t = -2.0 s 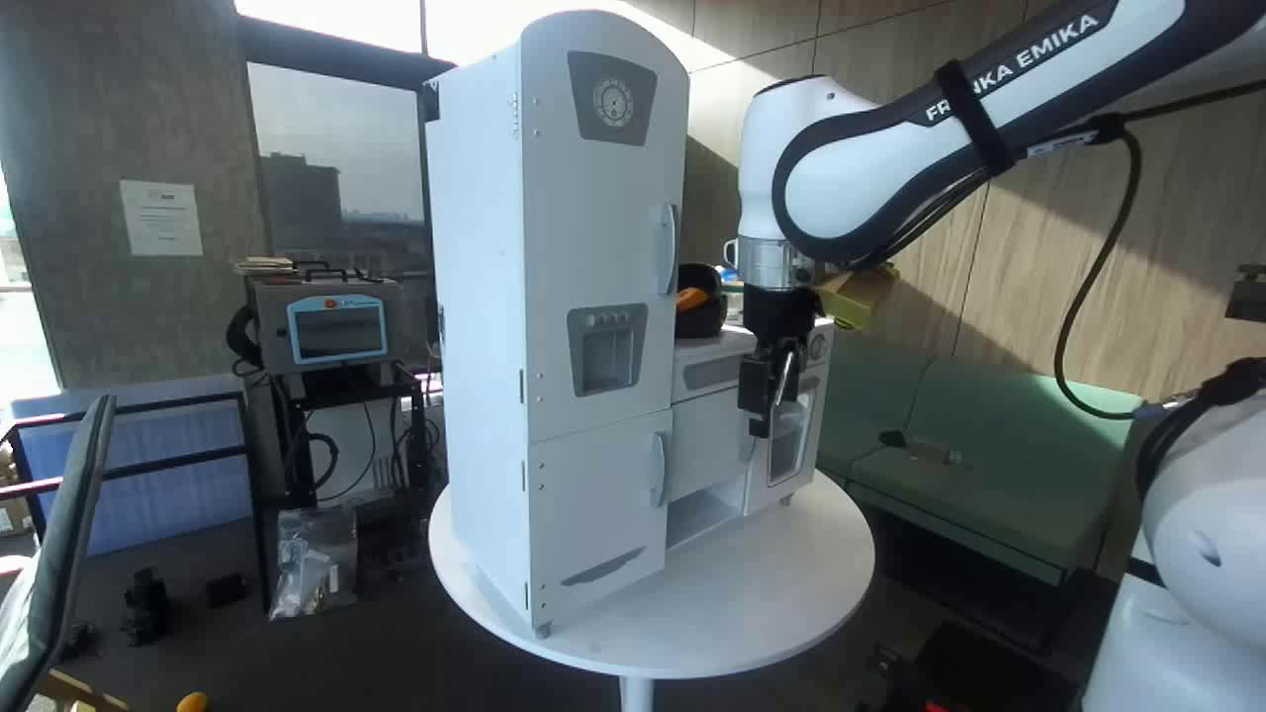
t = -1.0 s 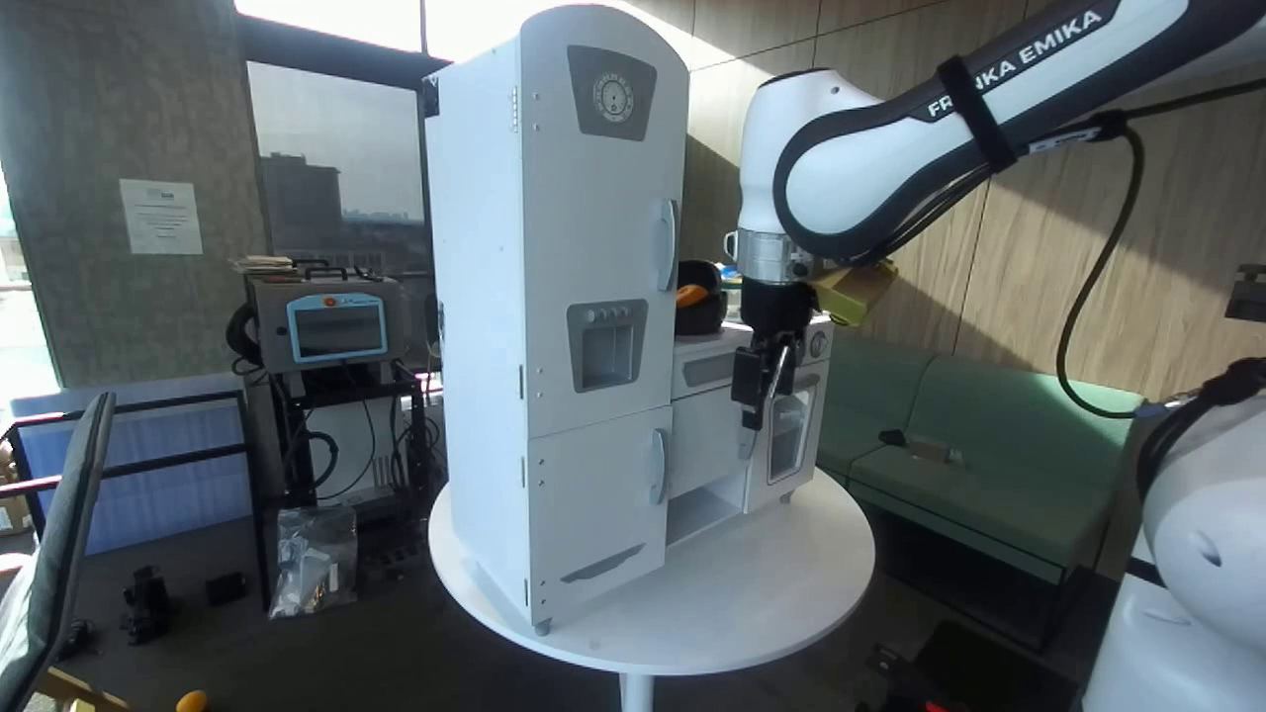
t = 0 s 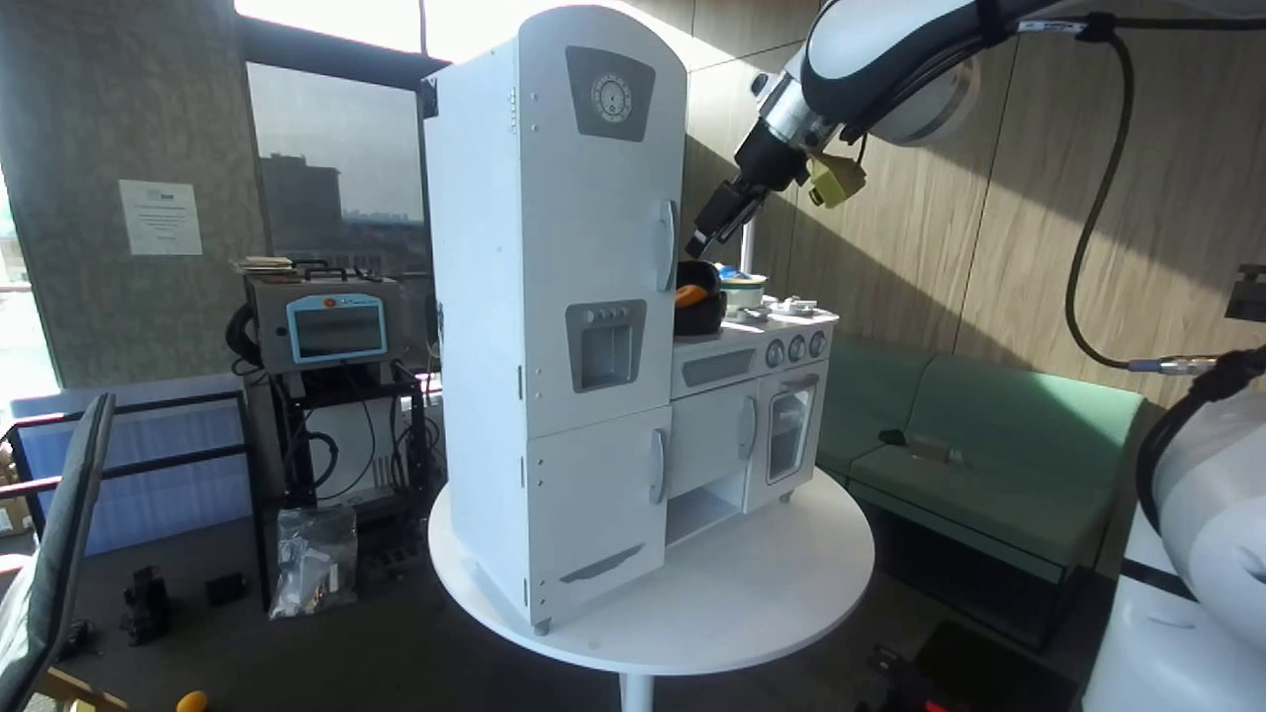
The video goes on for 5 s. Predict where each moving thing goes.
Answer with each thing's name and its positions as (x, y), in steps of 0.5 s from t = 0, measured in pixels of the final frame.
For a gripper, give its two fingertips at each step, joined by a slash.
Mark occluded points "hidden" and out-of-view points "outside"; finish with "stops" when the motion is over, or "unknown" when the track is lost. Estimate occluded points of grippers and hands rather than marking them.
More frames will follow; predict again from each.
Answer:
gripper: (718, 240)/(693, 255) (686, 228)/(658, 243) (672, 232)/(648, 244) (690, 208)/(676, 217) (679, 233)/(665, 240) (668, 254)/(654, 262) (710, 258)/(692, 262) (758, 230)/(726, 241) (783, 225)/(745, 242) (735, 235)/(694, 242) (745, 239)/(709, 246)

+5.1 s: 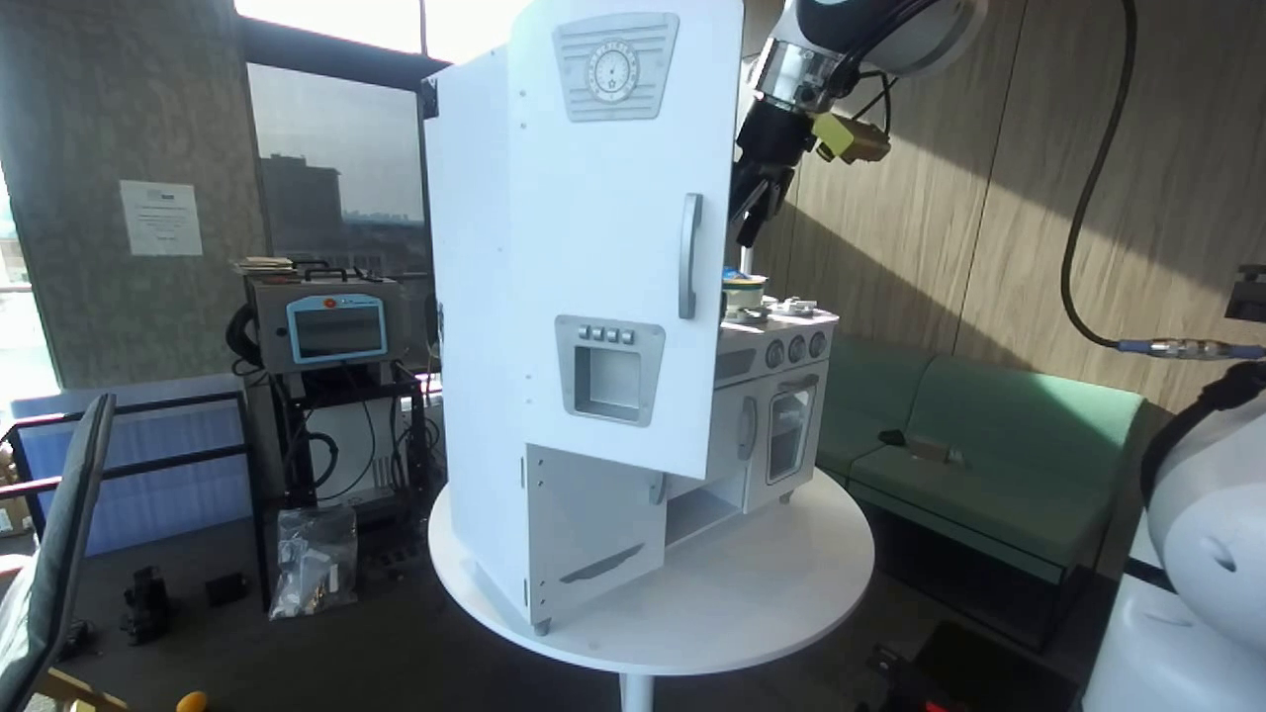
tall white toy fridge door: (617, 222) (584, 222) (505, 223) (422, 225) (436, 225) (468, 225) (482, 225) (483, 225) (476, 225) stops
gripper: (743, 243)/(709, 251) (700, 283)/(671, 294) (678, 298)/(648, 315) (700, 338)/(669, 360) (702, 389)/(669, 413) (693, 412)/(664, 435) (669, 395)/(644, 418) (666, 404)/(649, 431) stops

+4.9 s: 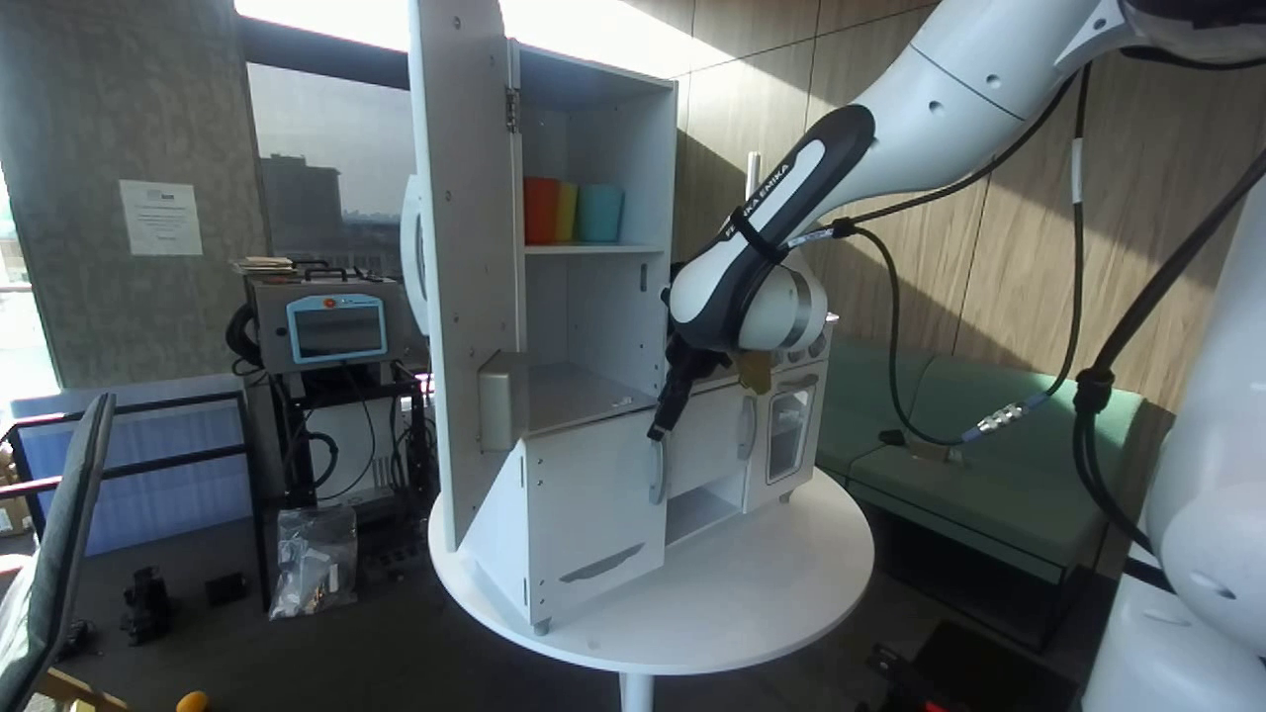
gripper: (663, 403)/(655, 436) (666, 403)/(656, 437) (677, 395)/(665, 428) (665, 398)/(650, 430) (669, 412)/(653, 443) (675, 425)/(660, 455) (697, 419)/(684, 451) (676, 403)/(667, 440) (676, 427)/(670, 467) (652, 416)/(646, 455) (643, 402)/(637, 442)

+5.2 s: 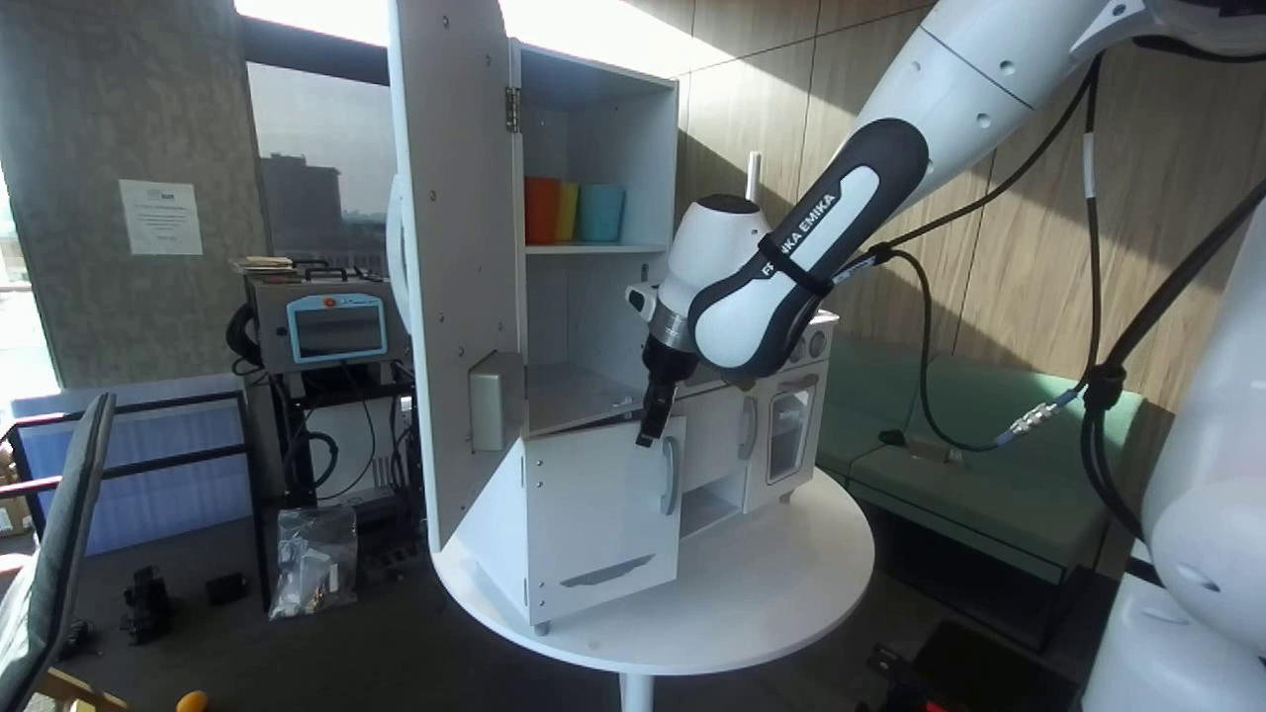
square white toy freezer door: (605, 514) (606, 515) (609, 520) (612, 530) (614, 540) (603, 556) (573, 570) (523, 577) (485, 579) stops
gripper: (649, 403)/(644, 443) (666, 413)/(659, 451) (676, 440)/(668, 477) (668, 456)/(660, 494) (681, 465)/(675, 507) (667, 500)/(669, 549) (674, 545)/(687, 597) (672, 491)/(677, 533) (689, 423)/(673, 447) (714, 404)/(693, 414) (727, 404)/(702, 411)

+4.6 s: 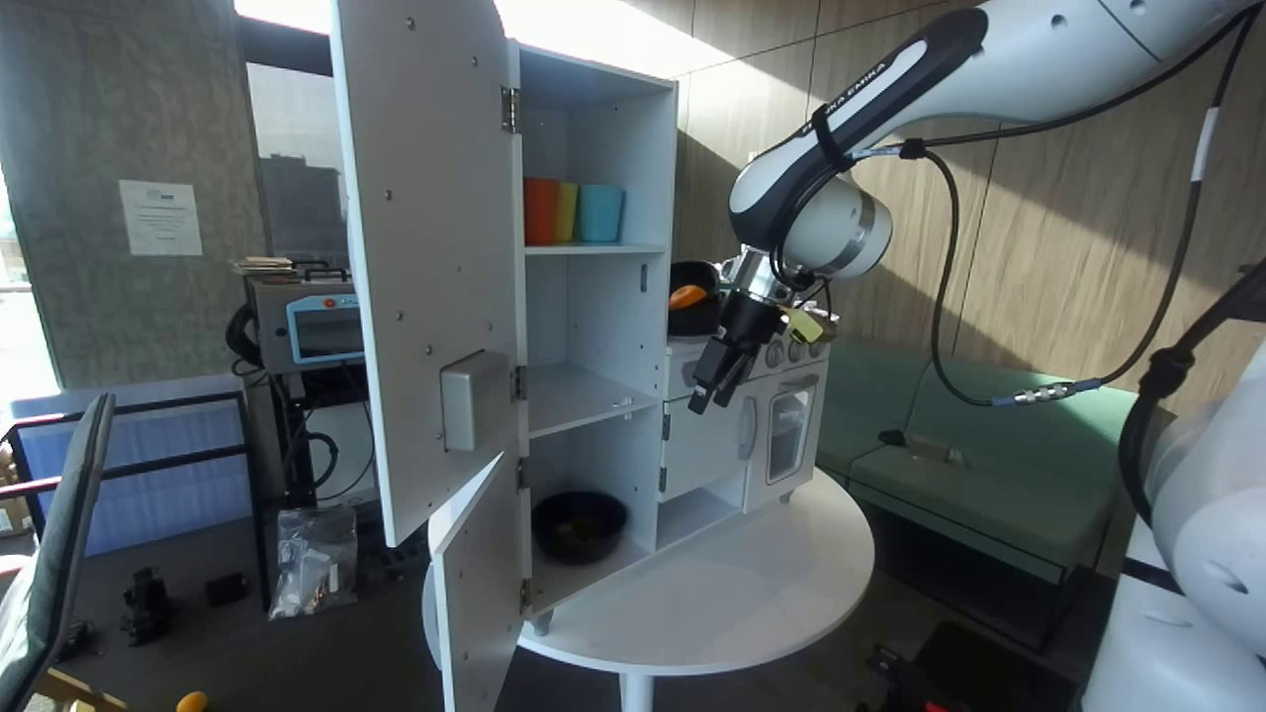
gripper: (721, 404)/(699, 412) (727, 404)/(702, 411) (733, 408)/(717, 420) (761, 401)/(752, 412) (752, 407)/(749, 414) (754, 422)/(746, 432) (768, 428)/(758, 439) (761, 422)/(750, 433) (755, 437)/(748, 451) (762, 443)/(758, 459) (782, 450)/(781, 469)

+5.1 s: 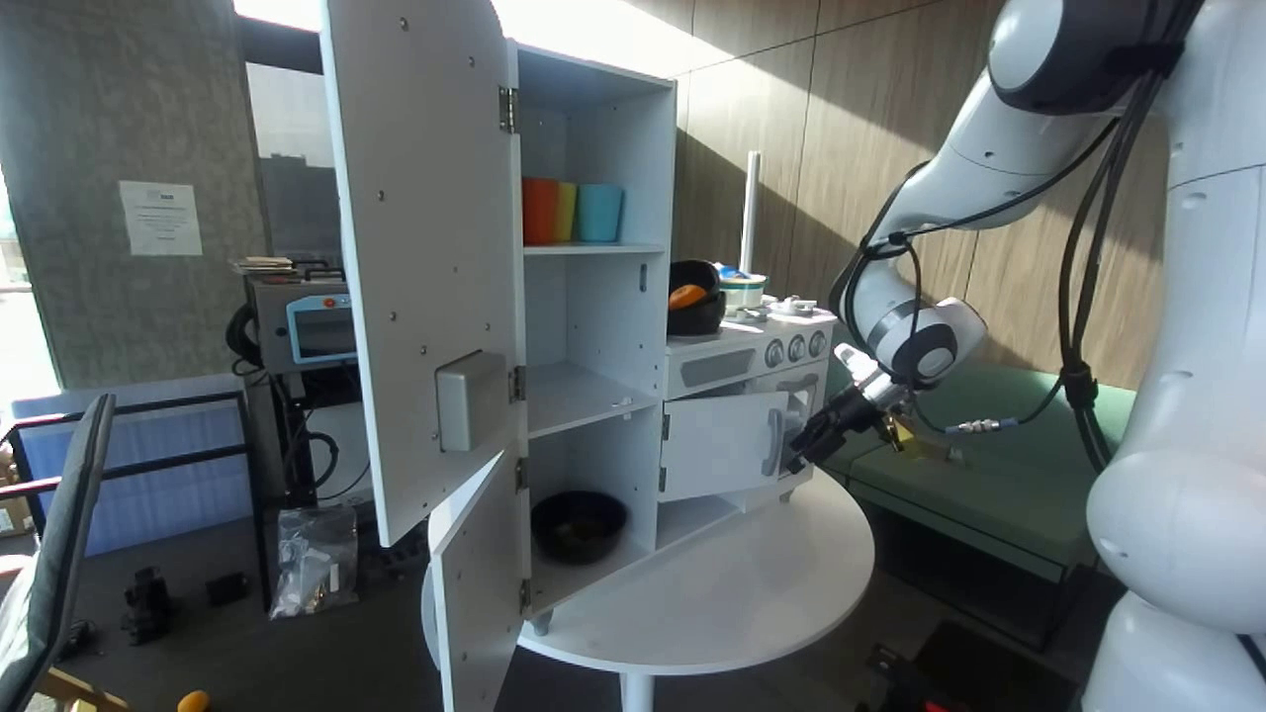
small white toy cabinet door: (724, 445) (724, 445) (724, 445) (724, 445) (724, 445) (726, 446) (729, 459) (731, 472) (708, 488) (666, 494) (645, 493)
gripper: (794, 450)/(793, 470) (811, 417)/(795, 437) (819, 383)/(792, 396) (820, 359)/(789, 367) (805, 369)/(774, 376) (803, 384)/(773, 392) (806, 397)/(779, 409) (818, 421)/(800, 437) (810, 445)/(801, 464) (790, 402)/(768, 414) (811, 371)/(777, 378)

